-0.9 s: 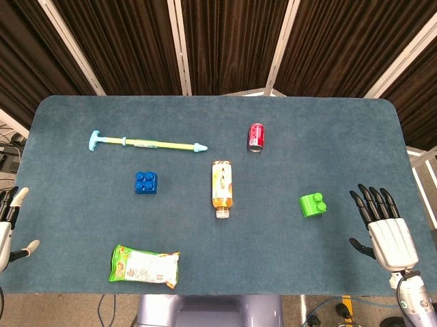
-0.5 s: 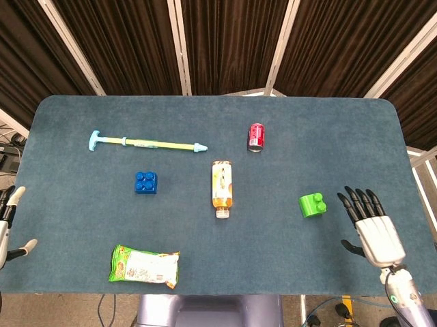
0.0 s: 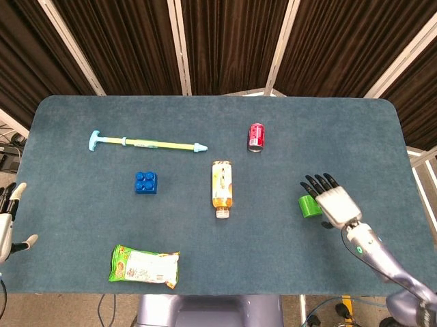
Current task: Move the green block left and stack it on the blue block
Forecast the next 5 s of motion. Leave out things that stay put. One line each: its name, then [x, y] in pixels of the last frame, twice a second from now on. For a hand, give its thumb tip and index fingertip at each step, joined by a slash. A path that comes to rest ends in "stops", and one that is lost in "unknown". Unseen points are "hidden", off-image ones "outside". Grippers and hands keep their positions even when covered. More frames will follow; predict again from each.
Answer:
green toy block: [313, 205] [313, 205] [307, 208] [286, 231] hidden hidden hidden [180, 234] stops
left robot hand: [36, 236]/[25, 183] [36, 234]/[24, 183] [36, 233]/[24, 182] [36, 233]/[25, 181] [32, 233]/[18, 182] [28, 233]/[12, 182] [25, 231]/[8, 181] [23, 230]/[6, 180] [26, 230]/[11, 179] [60, 218]/[62, 166] [125, 224]/[158, 190]
right robot hand: [322, 223]/[301, 183] [323, 217]/[296, 181] [315, 220]/[294, 192] [291, 239]/[269, 222] [234, 242]/[223, 243] [183, 233]/[182, 244] [164, 232]/[165, 244] [160, 227]/[162, 238] [171, 205]/[161, 218] [285, 191]/[259, 164] [338, 216]/[335, 169]

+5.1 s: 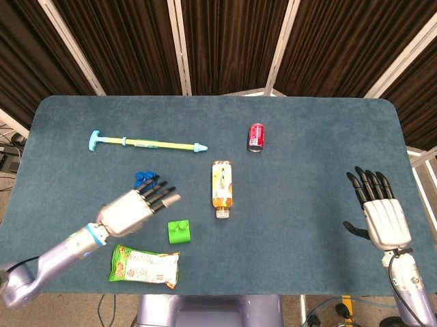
green toy block: [179, 232] [179, 232] hidden hidden [156, 206] [142, 190] [133, 173] [139, 177] [143, 178] stops
left robot hand: [139, 227]/[179, 197] [157, 232]/[194, 214] [169, 239]/[201, 228] [173, 241]/[200, 232] [159, 229]/[183, 210] [140, 204]/[152, 177] [135, 187]/[138, 159] [141, 191]/[145, 163] [144, 192]/[148, 165] stops
right robot hand: [344, 223]/[348, 173] [350, 224]/[357, 175] [352, 224]/[361, 175] [353, 224]/[363, 175] [351, 225]/[359, 176] [346, 227]/[353, 178] stops

